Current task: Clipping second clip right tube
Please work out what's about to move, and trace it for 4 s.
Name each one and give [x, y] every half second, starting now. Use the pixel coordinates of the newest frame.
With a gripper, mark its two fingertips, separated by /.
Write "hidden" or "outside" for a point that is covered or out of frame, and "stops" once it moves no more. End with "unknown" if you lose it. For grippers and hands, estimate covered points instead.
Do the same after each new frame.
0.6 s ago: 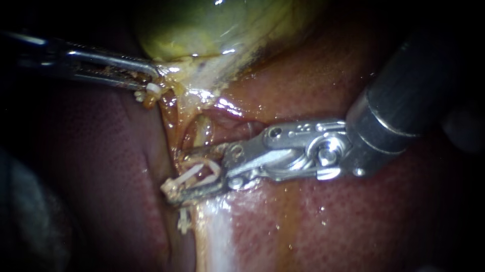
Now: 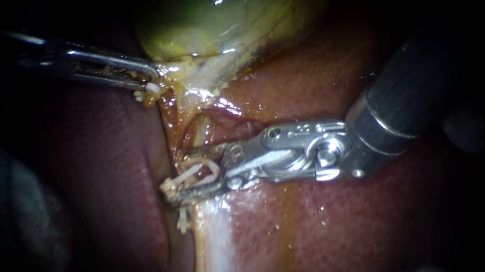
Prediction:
white surgical clip: [192, 175] [204, 172] [215, 168] [222, 164] [217, 163] [211, 163] [200, 165] [191, 172] [187, 176]
right gripper: [167, 199]/[178, 157] [175, 196]/[191, 155] [182, 193]/[204, 152] [183, 189]/[214, 149] [181, 186]/[211, 147] [180, 184]/[205, 147] [169, 179]/[179, 153] [158, 191]/[163, 160] [152, 193]/[156, 168]

